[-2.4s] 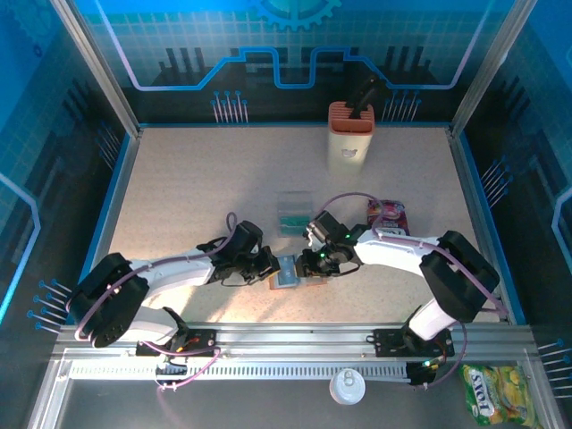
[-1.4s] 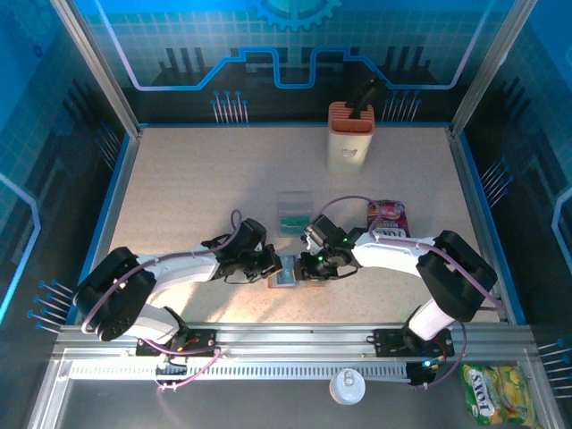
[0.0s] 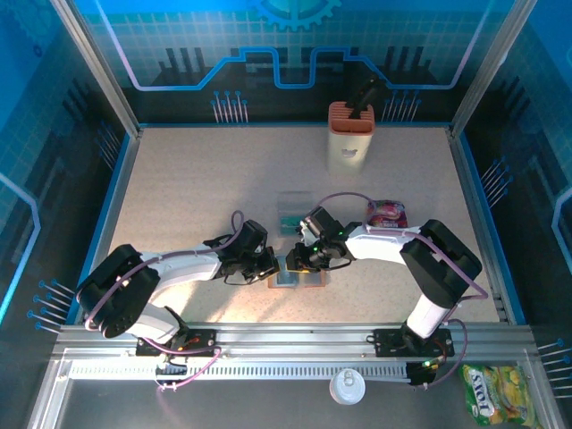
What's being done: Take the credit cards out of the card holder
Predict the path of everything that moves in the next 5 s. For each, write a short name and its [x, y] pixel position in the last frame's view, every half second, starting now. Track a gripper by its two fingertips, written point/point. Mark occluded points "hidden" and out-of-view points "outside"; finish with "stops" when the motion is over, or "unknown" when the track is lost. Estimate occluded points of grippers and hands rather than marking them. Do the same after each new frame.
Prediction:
dark blue credit card: [286, 270] [288, 270] [290, 270] [291, 270] [291, 270] [291, 270] [292, 269] [295, 267] [299, 262] [304, 253] [302, 236]
robot's right gripper: [289, 268]/[296, 269] [290, 269]/[298, 270] [293, 269]/[301, 269] [295, 264]/[303, 265] [296, 265]/[303, 266] [296, 269]/[303, 270] [295, 269]/[300, 270] [298, 268]/[301, 268] [304, 264]/[305, 264] [307, 253]/[308, 253] [306, 236]/[307, 236]

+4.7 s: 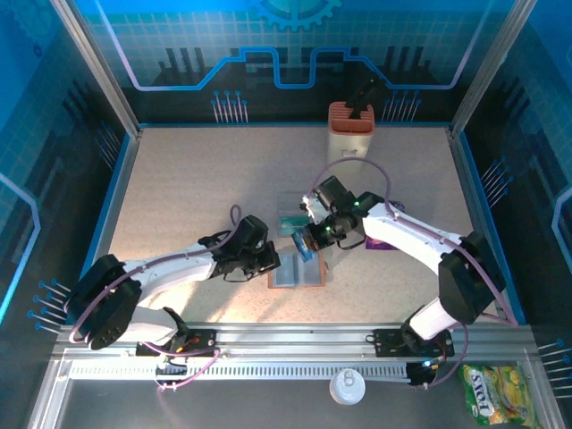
dark blue credit card: [304, 245] [301, 230] [299, 224] [298, 218] [296, 212] stops
robot's left gripper: [277, 264]/[278, 264] [270, 265]/[270, 265] [264, 266]/[265, 266] [260, 266]/[261, 265] [257, 268]/[257, 267] [256, 268]/[257, 267] [258, 267]/[258, 267] [257, 268]/[258, 268] [260, 268]/[261, 268] [265, 271]/[265, 271] [267, 274]/[267, 274]
robot's right gripper: [307, 244]/[308, 244] [305, 227]/[305, 227] [303, 200]/[303, 200] [300, 200]/[300, 200] [299, 211]/[299, 208] [298, 196]/[299, 193] [296, 194]/[296, 194] [295, 204]/[295, 204] [295, 204]/[295, 204] [286, 228]/[287, 227] [284, 251]/[286, 250]

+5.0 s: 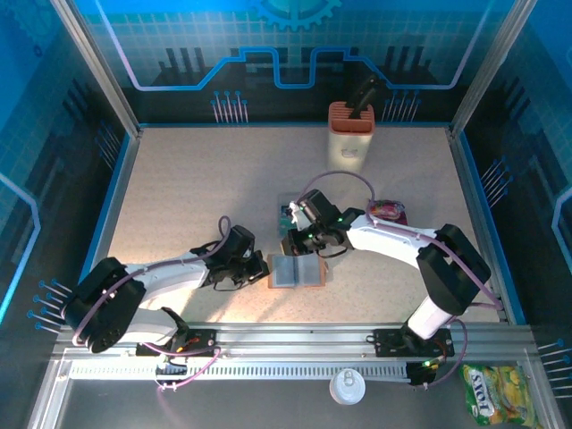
robot's left gripper: [267, 274]/[267, 274] [271, 273]/[271, 272] [271, 273]/[271, 273] [269, 276]/[269, 276] [268, 276]/[268, 276] [268, 276]/[268, 276] [271, 269]/[273, 268] [278, 269]/[282, 267] [281, 271]/[284, 269] [286, 266]/[289, 265] [299, 264]/[301, 262]
robot's right gripper: [284, 250]/[286, 250] [284, 262]/[286, 262] [283, 266]/[291, 266] [282, 267]/[291, 268] [283, 271]/[292, 271] [289, 272]/[298, 273] [291, 272]/[299, 273] [291, 272]/[299, 273] [291, 271]/[299, 273] [294, 265]/[302, 267] [306, 258]/[314, 259]

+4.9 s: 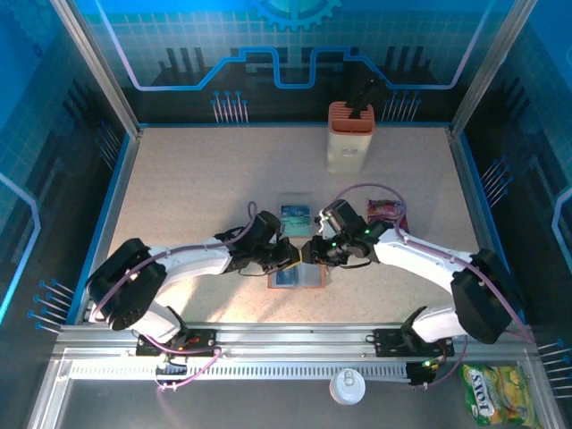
robot's left gripper: [297, 262]/[299, 260] [310, 265]/[314, 263] [311, 263]/[320, 259] [295, 258]/[301, 255] [279, 264]/[282, 262] [276, 268]/[278, 267] stops
robot's right gripper: [303, 259]/[311, 260] [315, 254]/[324, 255] [317, 255]/[326, 256] [312, 257]/[321, 258] [299, 261]/[308, 262] [293, 262]/[302, 263] [291, 265]/[300, 266] [290, 267]/[299, 267] [287, 266]/[294, 267] [291, 269]/[299, 270] [294, 269]/[302, 269]

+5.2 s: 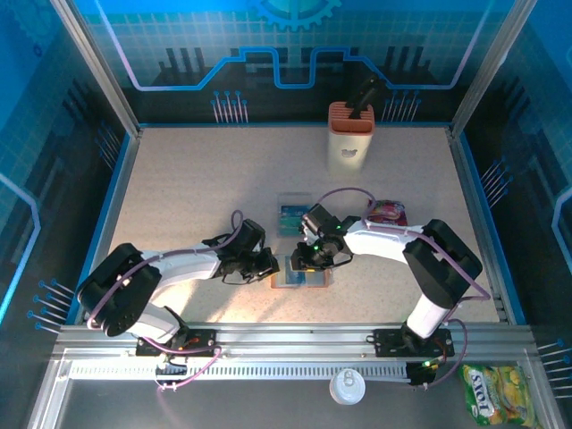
blue credit card: [295, 270] [295, 270] [296, 270] [296, 270] [295, 270] [292, 271] [290, 270] [296, 270] [303, 268] [304, 252] [301, 235]
robot's right gripper: [295, 268]/[303, 269] [294, 265]/[302, 265] [298, 265]/[306, 266] [299, 266]/[307, 267] [299, 269]/[306, 270] [294, 269]/[300, 270] [294, 269]/[297, 270] [300, 270]/[301, 270] [308, 269]/[309, 269] [305, 250]/[305, 250] [305, 235]/[305, 234]

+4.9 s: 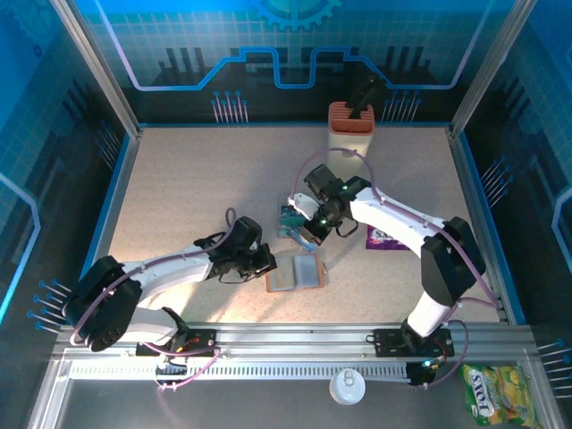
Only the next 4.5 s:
blue credit card: [303, 238] [299, 221] [298, 207] stops
robot's left gripper: [274, 268]/[274, 267] [269, 269]/[270, 268] [267, 267]/[268, 267] [264, 267]/[265, 266] [263, 267]/[265, 267] [266, 270]/[266, 270] stops
robot's right gripper: [306, 237]/[306, 237] [302, 220]/[302, 219] [301, 202]/[302, 201] [299, 206]/[299, 205] [301, 204]/[302, 201] [299, 217]/[301, 213] [296, 237]/[299, 233] [292, 249]/[296, 246] [289, 257]/[292, 256] [288, 266]/[295, 266]

